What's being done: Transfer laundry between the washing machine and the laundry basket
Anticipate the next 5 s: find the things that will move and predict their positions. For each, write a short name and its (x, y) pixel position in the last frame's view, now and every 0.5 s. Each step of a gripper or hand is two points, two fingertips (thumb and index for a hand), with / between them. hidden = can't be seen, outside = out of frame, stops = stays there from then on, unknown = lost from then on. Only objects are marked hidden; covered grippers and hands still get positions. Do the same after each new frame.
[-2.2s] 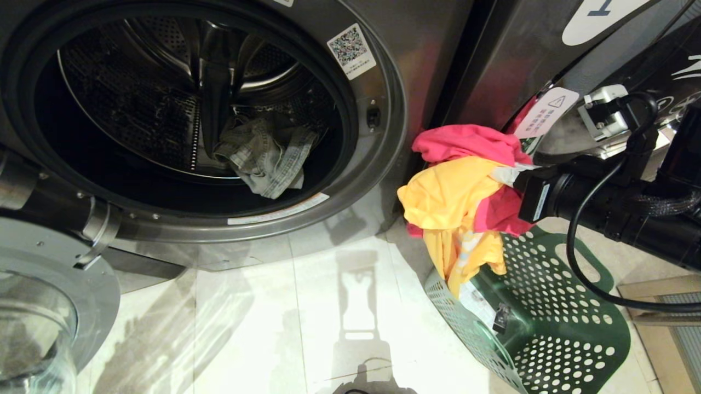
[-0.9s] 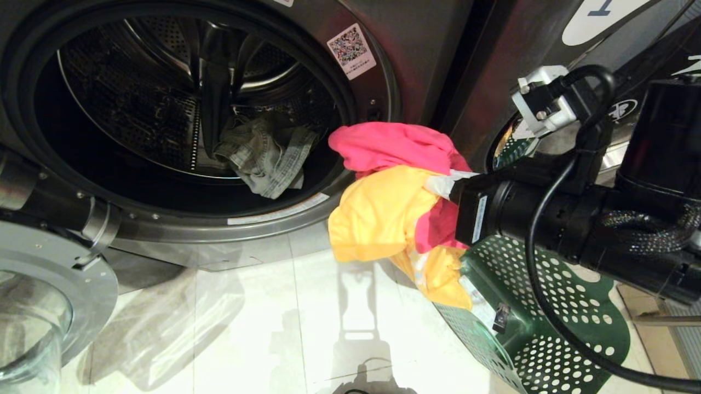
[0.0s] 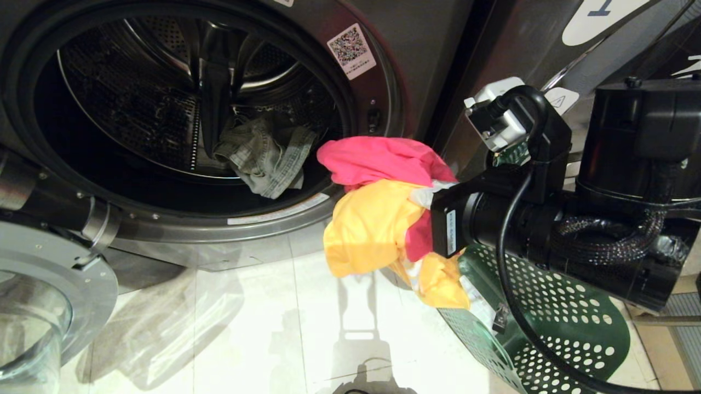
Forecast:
yellow garment: (389, 238) (398, 243) (399, 244) (361, 222) (381, 195) (389, 181) (383, 181) stops
pink garment: (394, 187) (397, 189) (398, 188) (384, 170) (399, 143) (410, 133) (415, 141) (418, 146) (418, 145) (417, 142) (416, 138)
round washer door with grey rim: (13, 325) (30, 295) (47, 260) (71, 206) stops
robot's right gripper: (410, 186)/(413, 184) (409, 188)/(412, 187) (409, 190)/(412, 189) (426, 176)/(429, 175) (436, 123)/(439, 123) (421, 78)/(424, 79) (404, 98)/(406, 99) (402, 123)/(404, 123) (399, 116)/(426, 119) (381, 92)/(429, 96) (363, 140)/(420, 138)

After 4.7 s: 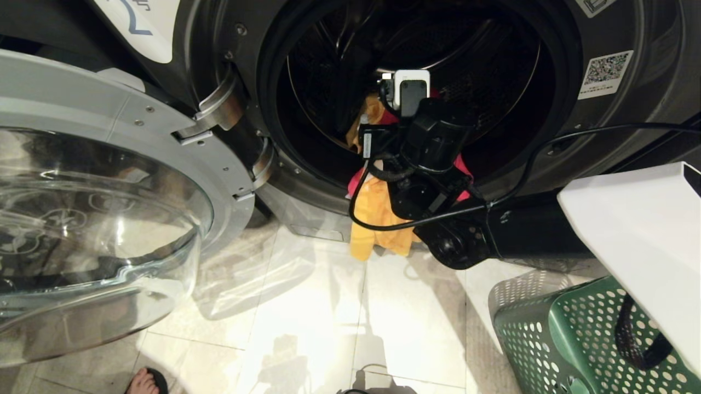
yellow garment: (380, 180) (384, 183) (387, 183) (387, 183) (387, 183) (388, 182) (391, 176) (392, 150) (394, 137) stops
pink garment: (416, 141) (416, 136) (416, 136) (416, 136) (416, 136) (416, 136) (417, 125) (420, 118) (420, 112) stops
robot's right gripper: (365, 115)/(418, 116) (367, 170)/(425, 164) (364, 216)/(416, 208) (377, 222)/(425, 217) (373, 213)/(412, 211) (393, 211)/(395, 211) (402, 176)/(405, 176) (402, 129)/(405, 129) (408, 102)/(432, 105) (399, 111)/(441, 116) (392, 151)/(439, 154)

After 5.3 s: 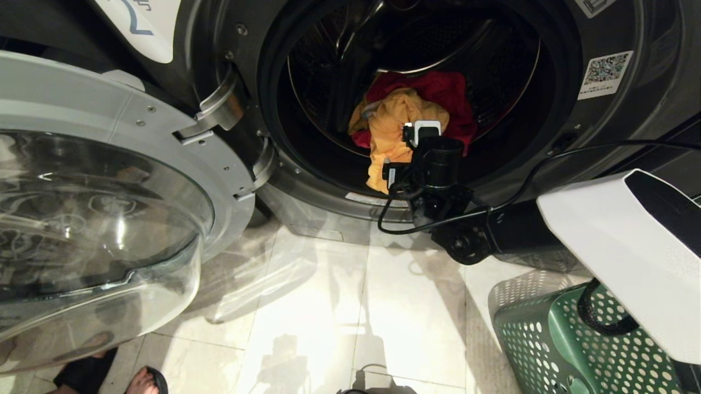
yellow garment: (399, 136) (400, 134) (410, 120) (415, 123) (419, 129) (421, 131) stops
robot's right gripper: (388, 157)/(435, 159) (383, 154)/(428, 156) (413, 103)/(465, 110) (410, 90)/(464, 100) (401, 143)/(436, 146) (436, 199)/(439, 199) (556, 276)/(559, 276) (683, 380)/(686, 379) outside outside outside

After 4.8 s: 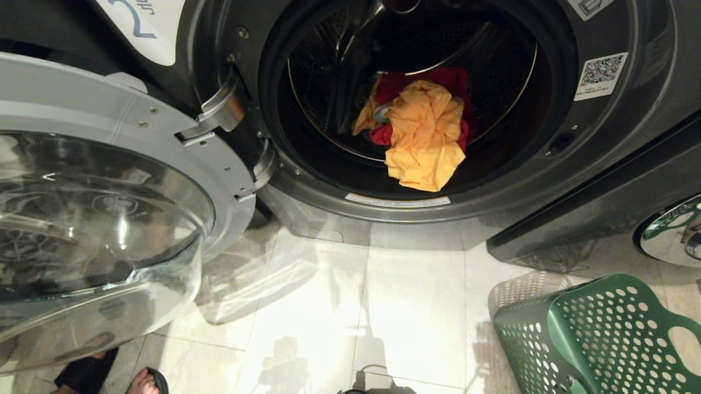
yellow garment: (423, 135) (423, 136) (423, 136) (423, 137) (423, 137) (423, 137) (423, 138) (417, 155) (411, 175) (406, 194) (403, 211)
pink garment: (422, 108) (422, 109) (422, 110) (422, 110) (422, 111) (422, 111) (422, 111) (416, 131) (409, 155) (404, 176) (401, 195)
round washer door with grey rim: (72, 211) (71, 209) (71, 209) (71, 208) (71, 207) (71, 207) (71, 207) (89, 212) (107, 221) (125, 231) (140, 240)

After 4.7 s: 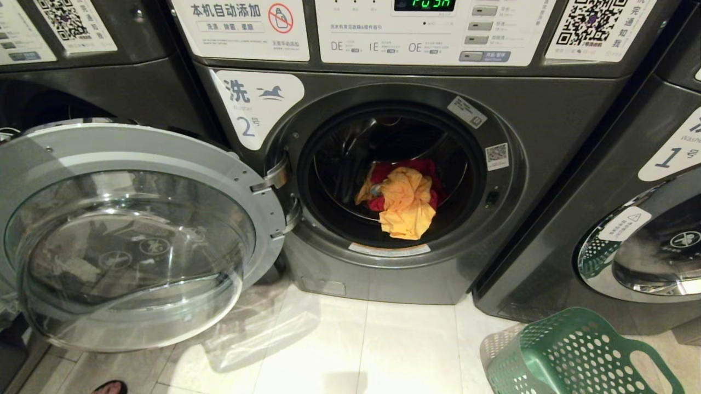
yellow garment: (404, 202) (402, 218) (399, 233) (398, 245) stops
pink garment: (402, 186) (400, 203) (398, 220) (396, 233) stops
round washer door with grey rim: (134, 235) (146, 245) (158, 254) (167, 262) (166, 263) (165, 264) (162, 270) (157, 285) (154, 294) (152, 296) (156, 287)
round washer door with chrome rim: hidden hidden hidden (13, 268) (13, 269) (13, 270) (13, 270) (12, 273) (60, 258) (134, 231) (135, 225)
white plastic bag of laundry: hidden hidden hidden (38, 282) hidden hidden hidden hidden hidden (21, 247) (19, 276)
human hand: outside outside outside (150, 181)/(158, 193) (104, 195)/(106, 214) (70, 203)/(65, 225) (76, 216)/(89, 226) (72, 240)/(100, 248) (66, 253)/(94, 263) (69, 254)/(98, 266) (99, 223)/(120, 235)

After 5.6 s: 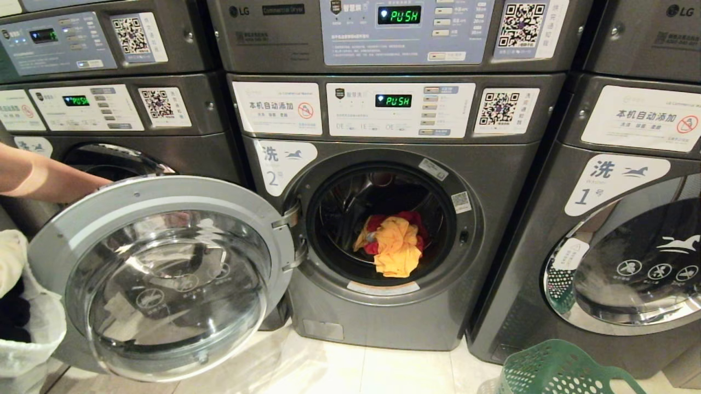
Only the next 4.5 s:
yellow garment: (395, 246) (395, 246) (395, 246) (395, 246) (395, 246) (395, 246) (395, 246) (396, 247) (388, 241) (373, 231)
pink garment: (394, 233) (394, 233) (394, 233) (394, 233) (394, 233) (394, 233) (394, 233) (395, 234) (387, 228) (373, 219)
round washer door with grey rim: (160, 276) (158, 281) (158, 280) (159, 277) (159, 277) (159, 277) (159, 277) (159, 277) (159, 265) (156, 247)
round washer door with chrome rim: (137, 219) (137, 219) (137, 219) (137, 219) (137, 219) (137, 219) (137, 219) (137, 219) (137, 212) (134, 201)
white plastic bag of laundry: (16, 312) (16, 322) (17, 321) (20, 317) (21, 317) (21, 317) (21, 317) (22, 316) (24, 306) (26, 288)
human hand: (134, 186)/(148, 198) (147, 182)/(169, 181) (125, 146)/(139, 149) (109, 122)/(118, 136) (113, 124)/(127, 141) (113, 124)/(128, 142) (105, 117)/(122, 136) (99, 104)/(114, 125) (102, 97)/(113, 116) (102, 96)/(112, 111)

